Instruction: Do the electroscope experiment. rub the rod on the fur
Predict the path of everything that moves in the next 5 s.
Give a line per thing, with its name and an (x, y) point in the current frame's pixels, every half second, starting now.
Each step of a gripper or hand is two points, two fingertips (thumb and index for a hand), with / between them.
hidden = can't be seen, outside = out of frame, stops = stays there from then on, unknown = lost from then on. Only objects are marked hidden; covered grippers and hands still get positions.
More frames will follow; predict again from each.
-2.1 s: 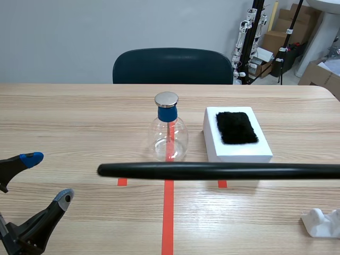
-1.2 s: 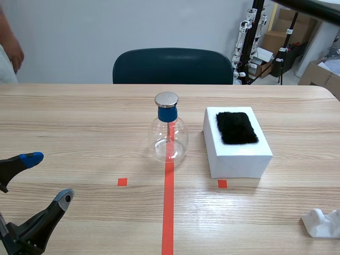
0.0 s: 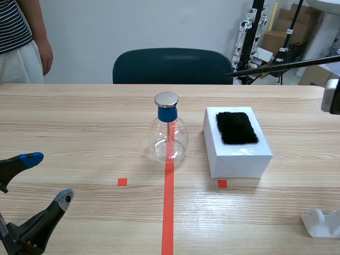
black rubber rod: (285, 66) (290, 96) (288, 109) (290, 108) (286, 111) (284, 113) (282, 114) (287, 112) (290, 114) (284, 114) (285, 113)
hand on the right: (44, 71)/(44, 75) (42, 71)/(43, 76) (44, 72)/(44, 76) (44, 72)/(44, 76) (44, 72)/(45, 76) (43, 72)/(44, 76) (42, 72)/(42, 76) (31, 74)/(35, 76) (0, 72)/(1, 75) outside outside
robot's right gripper: outside outside outside outside (338, 98)/(338, 93) (332, 104)/(332, 99) (333, 106)/(333, 101) outside outside (336, 105)/(337, 100) (331, 109)/(331, 103)

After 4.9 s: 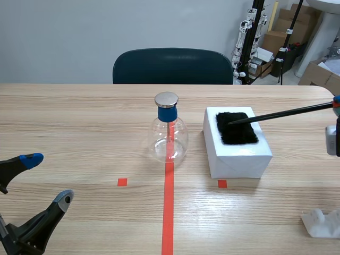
black rubber rod: (284, 114) (291, 110) (285, 116) (284, 113) (291, 109) (288, 46) (276, 25) (253, 83) (241, 110) (240, 114) (240, 114)
hand on the right: outside (10, 52)/(15, 56) (106, 61)/(110, 67) (165, 49)/(171, 55) (249, 19)/(256, 25) (235, 44)/(247, 52) outside (3, 57)/(11, 63) (47, 30)/(59, 44) outside outside
hand on the left: outside outside outside (16, 63)/(15, 68) (34, 50)/(32, 58) (28, 50)/(27, 58) outside outside outside outside outside
robot's right gripper: (337, 106)/(337, 101) outside (335, 106)/(335, 101) (328, 110)/(328, 105) outside outside outside outside outside outside outside

